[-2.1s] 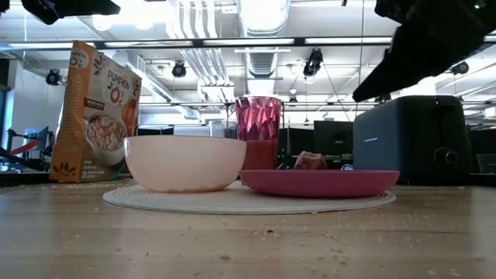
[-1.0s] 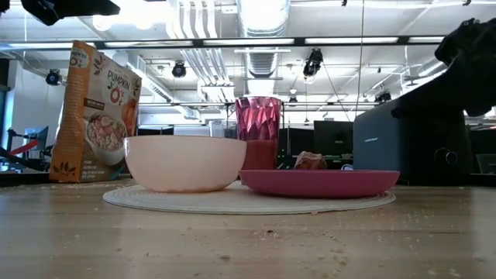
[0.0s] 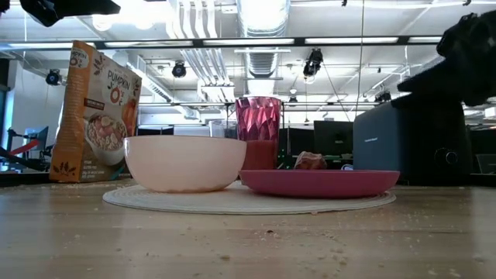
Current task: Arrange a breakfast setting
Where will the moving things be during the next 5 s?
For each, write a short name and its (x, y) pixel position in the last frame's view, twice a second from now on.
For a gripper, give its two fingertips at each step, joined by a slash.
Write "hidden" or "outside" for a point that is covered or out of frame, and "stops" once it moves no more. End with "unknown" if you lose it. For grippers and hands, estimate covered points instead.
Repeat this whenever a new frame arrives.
robot's left gripper: (120, 7)/outside (119, 9)/outside (120, 6)/outside (149, 11)/outside (188, 45)/(193, 41) (232, 80)/(241, 79) (242, 100)/(251, 100) (234, 101)/(243, 102) (235, 105)/(242, 105) (240, 105)/(245, 105) (242, 115)/(243, 115)
robot's right gripper: (400, 80)/(393, 96) (387, 53)/(385, 72) (393, 37)/(390, 57) stops

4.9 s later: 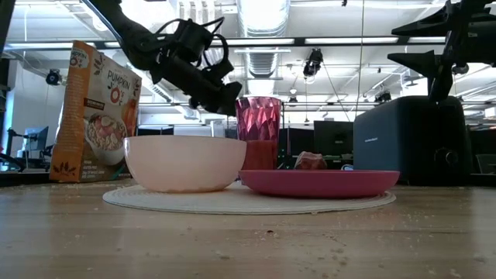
metal spoon with teal handle: hidden (235, 132) (231, 103) (222, 76) (196, 70) (144, 94) (110, 119) (118, 129) (122, 145) (111, 155) (114, 157)
robot's left gripper: (242, 116)/(244, 116) (242, 112)/(242, 112) (239, 85)/(239, 85) (228, 45)/(228, 45) (209, 33)/(209, 33) (156, 72)/(156, 72) (120, 103)/(120, 103) (124, 114)/(124, 114) (127, 133)/(127, 133) (107, 142)/(107, 142) (111, 148)/(111, 148)

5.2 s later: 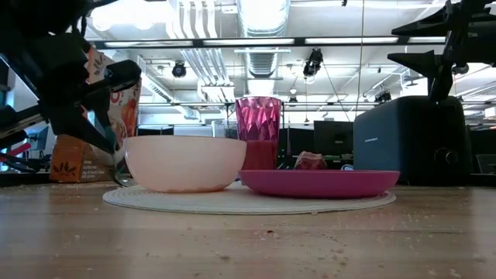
metal spoon with teal handle: (115, 157) (108, 175) (111, 183) (111, 186) stops
robot's left gripper: (115, 151)/(115, 151) (116, 179)/(116, 179) (110, 184)/(106, 187) (112, 190)/(102, 196) (100, 156)/(86, 165) (137, 34)/(128, 35) (158, 29)/(155, 27) (118, 23)/(109, 16) (74, 1)/outside (91, 42)/(80, 37) (91, 45)/(80, 40)

